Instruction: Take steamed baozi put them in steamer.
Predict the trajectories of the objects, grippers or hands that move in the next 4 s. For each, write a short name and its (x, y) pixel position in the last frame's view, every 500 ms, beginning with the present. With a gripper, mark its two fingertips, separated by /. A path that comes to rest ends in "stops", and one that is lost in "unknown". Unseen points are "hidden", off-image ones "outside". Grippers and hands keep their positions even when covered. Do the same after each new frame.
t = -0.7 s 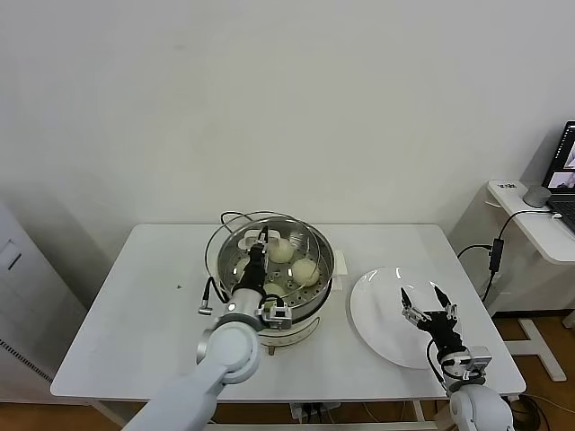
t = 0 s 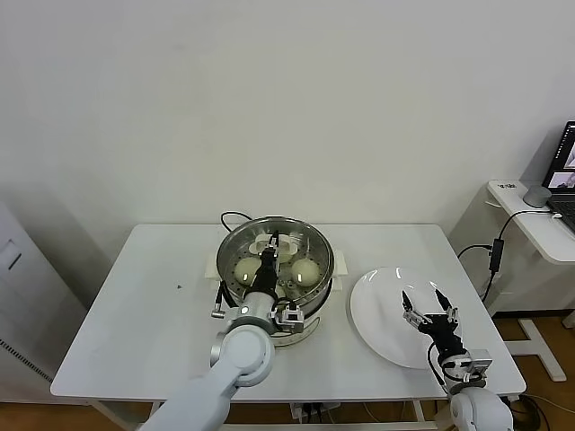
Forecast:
robot's left gripper: (275, 232)/(275, 233) (277, 234)/(277, 236) (275, 238)/(275, 244) (267, 241)/(279, 267) (190, 222)/(227, 240) (143, 260)/(178, 266) (137, 294)/(170, 297) (137, 300)/(169, 301) unknown
robot's right gripper: (439, 292)/(408, 292) (441, 295)/(410, 294) (443, 297)/(412, 297) (441, 295)/(410, 294) (441, 293)/(410, 292) (448, 291)/(415, 290) (449, 295)/(416, 295) (450, 298)/(417, 298) unknown

